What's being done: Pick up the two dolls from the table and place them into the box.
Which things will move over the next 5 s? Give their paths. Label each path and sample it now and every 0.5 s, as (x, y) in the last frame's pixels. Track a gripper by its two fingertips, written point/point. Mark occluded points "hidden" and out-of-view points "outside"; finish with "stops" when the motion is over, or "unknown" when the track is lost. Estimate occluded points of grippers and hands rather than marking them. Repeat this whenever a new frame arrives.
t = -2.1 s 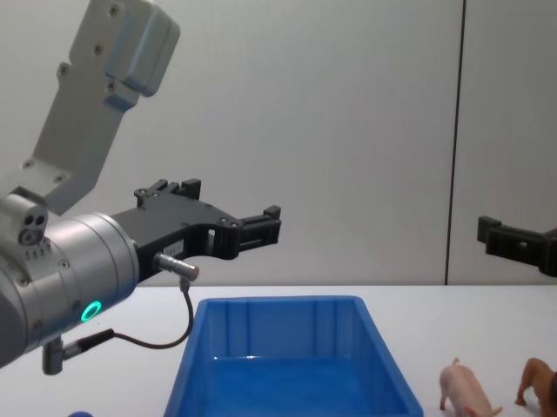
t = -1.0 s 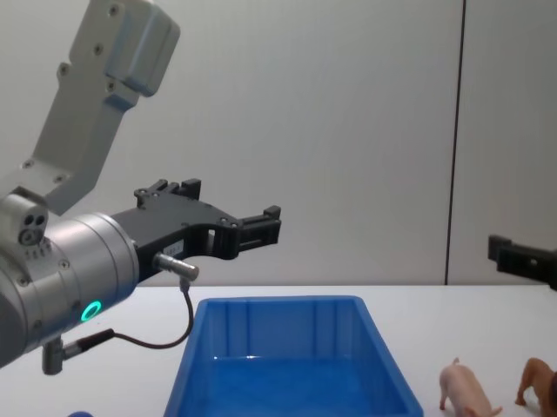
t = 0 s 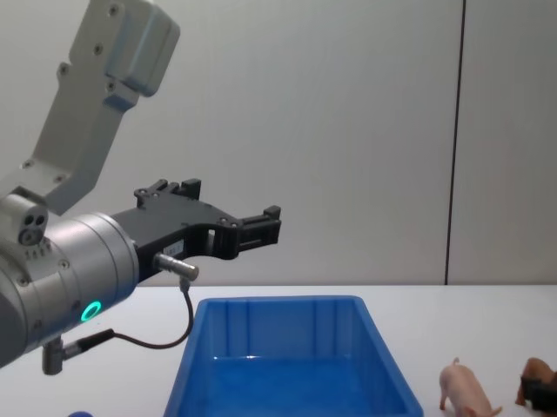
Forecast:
brown toy lion: (546, 388) (546, 388) (540, 349) (473, 277) (365, 313) (317, 401) (311, 409) stops
pink toy pig: (466, 393) (466, 393) (466, 393) (466, 393) (466, 393) (466, 393) (466, 393) (466, 393) (466, 393) (466, 393) (470, 380)
right gripper: (526, 387)/(555, 367) (545, 394)/(555, 382) (540, 350)/(555, 340) (470, 276)/(507, 263) (361, 274)/(398, 260) (309, 288)/(364, 268) (339, 299)/(405, 276) (400, 326)/(469, 305) (434, 372)/(500, 354) (445, 415)/(500, 405) (465, 402)/(503, 392)

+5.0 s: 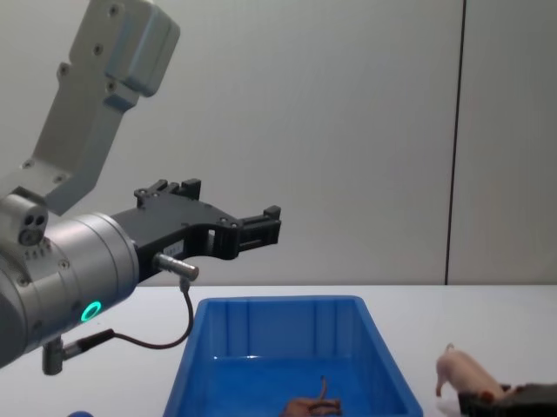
pink toy pig: (470, 380) (448, 301) (380, 337) (312, 373) (298, 381) stops
blue ball: (80, 415) (80, 415) (80, 415) (80, 415) (80, 415) (80, 415) (80, 415) (80, 415) (80, 415) (91, 415) (102, 377)
left gripper: (193, 187)/(273, 215) (193, 187)/(273, 215) (193, 187)/(273, 215) (193, 187)/(273, 215) (193, 187)/(273, 215) (182, 195)/(263, 222) (125, 242)/(212, 264) (55, 332)/(150, 345) (36, 407)/(130, 415) (60, 414)/(123, 415) (80, 379)/(131, 386)
right gripper: (465, 402)/(503, 392) (441, 319)/(480, 309) (376, 309)/(422, 295) (311, 300)/(365, 280) (338, 308)/(400, 282) (393, 312)/(455, 286) (412, 313)/(474, 286) (418, 313)/(480, 286) stops

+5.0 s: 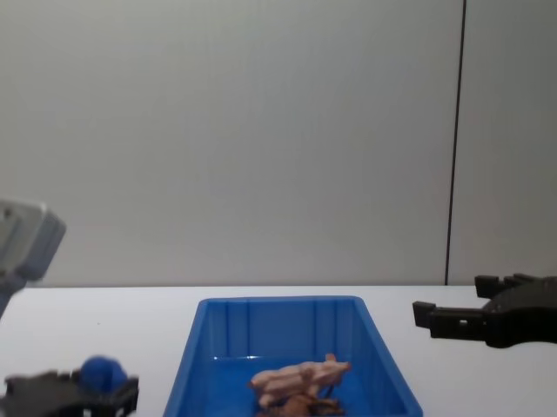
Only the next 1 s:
blue ball: (102, 377) (165, 275) (231, 381)
left gripper: (80, 379)/(131, 386) (146, 278)/(191, 287) (230, 241)/(298, 259)

